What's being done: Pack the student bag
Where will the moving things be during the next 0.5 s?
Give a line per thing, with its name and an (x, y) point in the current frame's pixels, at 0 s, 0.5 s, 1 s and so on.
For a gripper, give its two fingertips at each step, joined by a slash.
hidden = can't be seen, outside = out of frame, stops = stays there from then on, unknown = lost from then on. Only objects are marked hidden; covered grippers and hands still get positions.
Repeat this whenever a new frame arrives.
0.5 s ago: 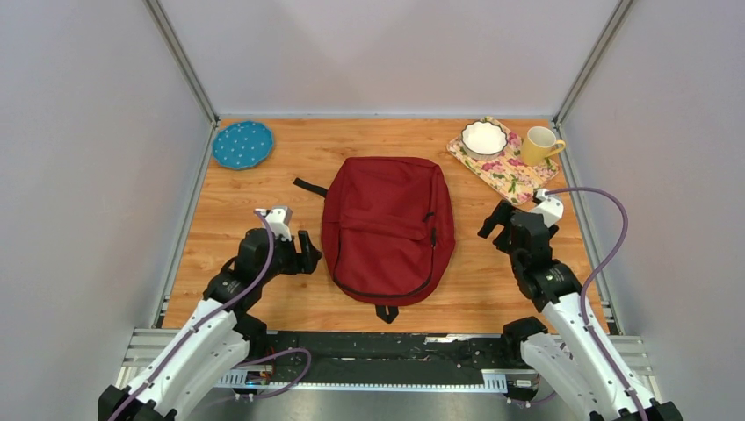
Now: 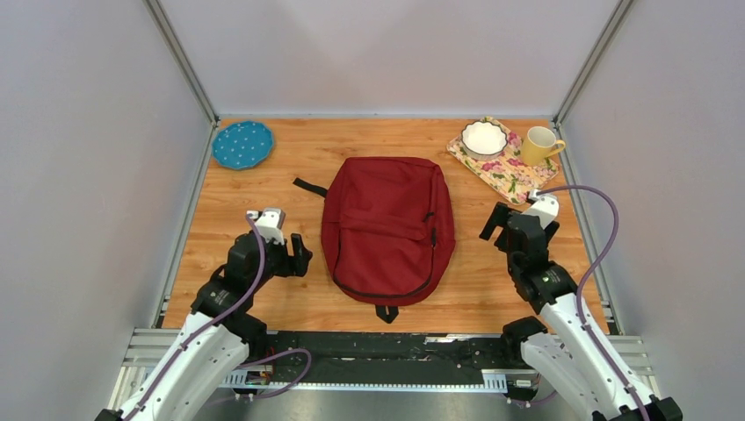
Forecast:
robot's right gripper: (491, 221)/(524, 233) (477, 203)/(515, 205)

